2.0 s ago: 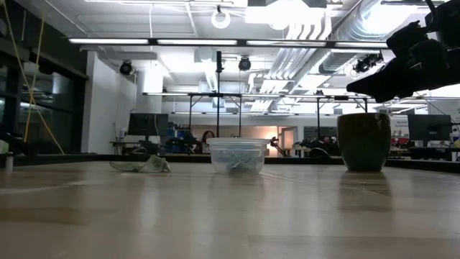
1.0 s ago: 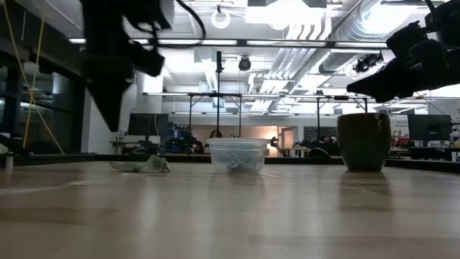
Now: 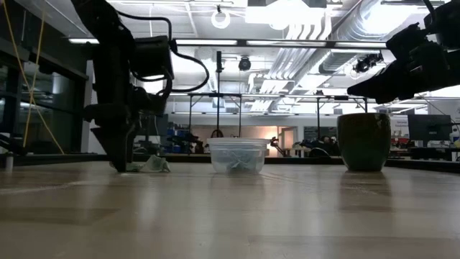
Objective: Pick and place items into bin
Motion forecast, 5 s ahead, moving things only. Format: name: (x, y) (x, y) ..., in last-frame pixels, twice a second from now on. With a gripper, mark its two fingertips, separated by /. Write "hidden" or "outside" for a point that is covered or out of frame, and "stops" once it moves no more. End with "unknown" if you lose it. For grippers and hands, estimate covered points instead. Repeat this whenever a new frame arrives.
flat pale green leaf: (128, 166) (128, 155) (65, 165) (58, 169) (56, 170) (57, 151) (57, 114) hidden hidden hidden hidden
robot's left gripper: (129, 168)/(121, 170) (124, 156)/(122, 156) (74, 113)/(70, 110) (59, 86)/(49, 83) (67, 164)/(46, 167) (60, 175)/(48, 178) (44, 97)/(38, 93) outside (77, 85)/(70, 85) (158, 140)/(157, 141) (159, 161)/(156, 159)

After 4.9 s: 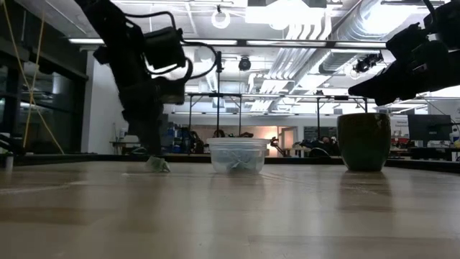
crumpled green leaf: (156, 165) (159, 165) (192, 141) (228, 120) (240, 138) (244, 161) stops
robot's left gripper: (161, 157)/(160, 154) (158, 173)/(157, 173) (194, 144)/(193, 144) (229, 117)/(229, 116) (235, 126)/(236, 124) (200, 100)/(200, 97) (143, 74)/(142, 73) (125, 80)/(124, 79) (121, 78)/(120, 77) stops
robot's right gripper: (350, 91)/(350, 92) (350, 92)/(350, 92) (350, 91)/(350, 92) (350, 91)/(350, 92) (350, 91)/(349, 91) (350, 91)/(350, 92) (350, 86)/(349, 86) (355, 62)/(354, 63) (356, 68)/(355, 68) (351, 79)/(351, 79) (352, 79)/(351, 79)

